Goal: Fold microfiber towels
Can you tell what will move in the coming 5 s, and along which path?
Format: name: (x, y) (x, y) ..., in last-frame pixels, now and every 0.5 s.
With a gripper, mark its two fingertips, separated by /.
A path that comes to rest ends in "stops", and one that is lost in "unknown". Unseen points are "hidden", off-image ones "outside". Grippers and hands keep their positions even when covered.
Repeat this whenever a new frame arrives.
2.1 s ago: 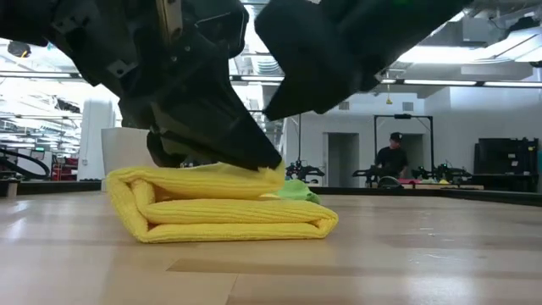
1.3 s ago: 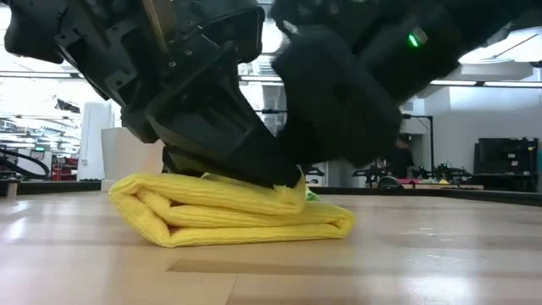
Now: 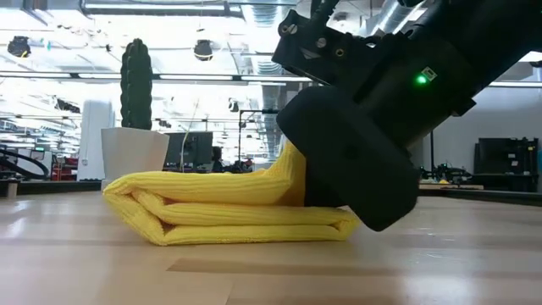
yellow microfiber towel: (229, 206) (211, 203) (206, 202) (206, 202) (206, 202) (206, 202) (206, 202) (245, 204) (256, 203) (266, 202) (272, 205)
robot's left gripper: outside outside outside outside outside outside (227, 44)/(227, 44) (192, 106)/(192, 106) (219, 189)/(219, 189) (224, 221)/(224, 221) (230, 215)/(230, 215)
robot's right gripper: (271, 231)/(277, 224) (257, 226)/(264, 220) (251, 223)/(258, 217) (250, 223)/(257, 217) (249, 222)/(257, 216) (249, 222)/(256, 216) (253, 224)/(260, 217) (275, 202)/(281, 196) (286, 204)/(292, 197) (313, 119)/(319, 116) (282, 184)/(289, 177)

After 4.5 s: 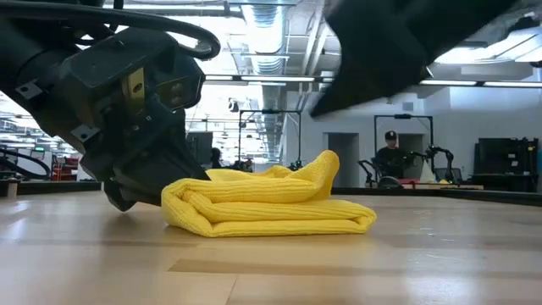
yellow microfiber towel: (266, 202) (272, 205) (278, 202) (280, 202) (282, 202) (285, 202) (294, 202) (292, 204) (286, 204) (285, 205) (281, 201)
robot's left gripper: (224, 221)/(224, 221) (230, 215)/(230, 215) (235, 202)/(235, 202) (238, 198)/(238, 198) (251, 146)/(251, 146) (238, 208)/(238, 208) (253, 219)/(253, 219) (241, 226)/(241, 226) (201, 130)/(201, 130) (212, 203)/(212, 203) (210, 208)/(210, 208)
robot's right gripper: (313, 119)/(319, 116) (282, 184)/(289, 177) (297, 152)/(304, 148) (300, 121)/(305, 120) (340, 212)/(341, 211) (335, 207)/(337, 206) (316, 113)/(318, 113) (263, 199)/(265, 198) (259, 203)/(260, 202) (262, 177)/(264, 177) (286, 160)/(288, 160)

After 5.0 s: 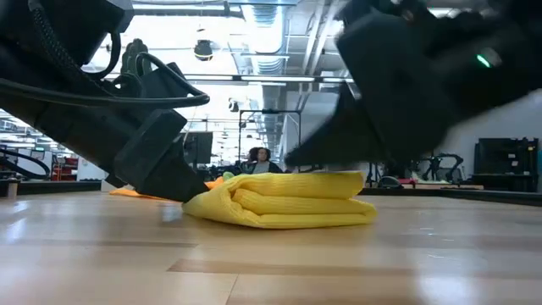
yellow microfiber towel: (281, 201) (275, 202) (269, 202) (263, 203) (212, 207) (159, 202) (161, 202) (163, 202) (165, 202) (168, 201) (170, 200)
robot's left gripper: (210, 208)/(210, 208) (203, 130)/(203, 130) (251, 190)/(251, 190) (209, 233)/(209, 233) (134, 239)/(134, 239) (116, 168)/(116, 168) (142, 129)/(142, 129) (140, 160)/(140, 160) (141, 168)/(141, 168) (146, 165)/(146, 165) (152, 169)/(152, 169)
robot's right gripper: (286, 160)/(288, 160) (288, 213)/(289, 212) (282, 210)/(283, 210) (252, 126)/(253, 126) (237, 196)/(238, 195) (204, 121)/(207, 121) (217, 213)/(218, 213) (213, 134)/(214, 134) (217, 201)/(218, 201) (215, 139)/(216, 139) (225, 197)/(226, 197)

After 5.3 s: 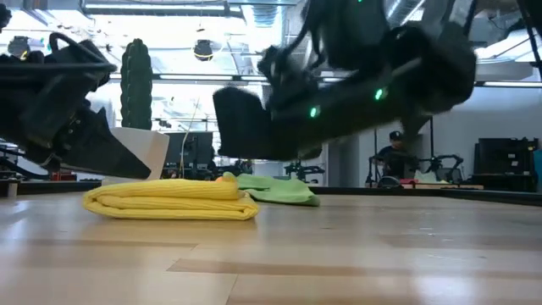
yellow microfiber towel: (172, 199) (174, 199) (178, 199) (180, 199) (181, 200) (187, 199) (235, 186) (351, 157) (500, 136) hidden hidden
robot's left gripper: (146, 176)/(146, 176) (147, 175)/(147, 175) (163, 151)/(163, 151) (174, 160)/(174, 160) (170, 168)/(170, 168) (170, 167)/(170, 167) (170, 162)/(170, 162) (174, 135)/(174, 135) (174, 136)/(174, 136) (176, 134)/(176, 134) (183, 136)/(183, 136)
robot's right gripper: (220, 154)/(222, 155) (184, 181)/(186, 181) (199, 153)/(202, 153) (244, 133)/(264, 142) (228, 172)/(253, 182) (226, 202)/(250, 207) (251, 193)/(252, 193) (347, 94)/(348, 95) (504, 52)/(506, 54) outside outside

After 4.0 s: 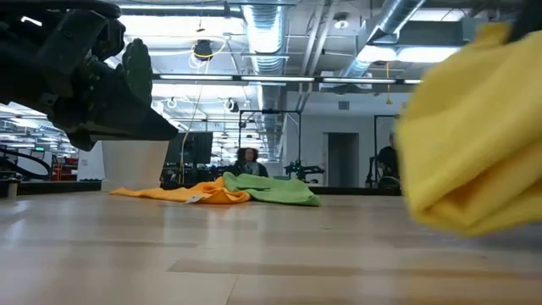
green microfiber towel: (272, 190) (272, 190) (272, 190) (272, 190) (272, 190) (272, 190) (272, 190) (274, 189) (288, 182) (327, 197) (331, 198)
robot's left gripper: (174, 136)/(174, 136) (176, 134)/(176, 134) (183, 136)/(183, 136) (184, 134)/(184, 134) (201, 45)/(201, 44) (181, 96)/(184, 88) (193, 112)/(197, 104) (211, 118)/(216, 112) (250, 94)/(249, 87) (289, 151)/(284, 150) (295, 198)/(288, 200)
robot's right gripper: (504, 52)/(506, 54) outside outside outside (411, 63)/(425, 67) (305, 151)/(315, 151) (297, 184)/(300, 178) (297, 201)/(298, 198) (313, 167)/(313, 167) (375, 192)/(370, 192) (388, 195)/(382, 195)

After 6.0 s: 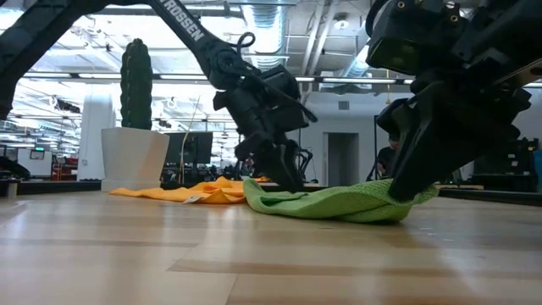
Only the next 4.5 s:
green microfiber towel: (340, 202) (342, 203) (343, 203) (335, 198) (309, 189) (278, 186) (226, 181) (217, 186) stops
robot's left gripper: (300, 191)/(293, 193) (303, 202)/(297, 204) (306, 200)/(304, 201) (298, 188)/(298, 188) (244, 137)/(244, 137) (161, 152)/(161, 152) (162, 166)/(161, 166) (167, 163)/(166, 163) (170, 163)/(169, 163) (165, 121)/(164, 120)
robot's right gripper: (394, 197)/(388, 197) (395, 198)/(388, 197) (399, 201)/(392, 201) (399, 202)/(393, 201) (394, 201)/(389, 201) (397, 201)/(392, 200) (274, 113)/(275, 114) (235, 126)/(241, 131) (201, 185)/(209, 181) (210, 205)/(216, 203)

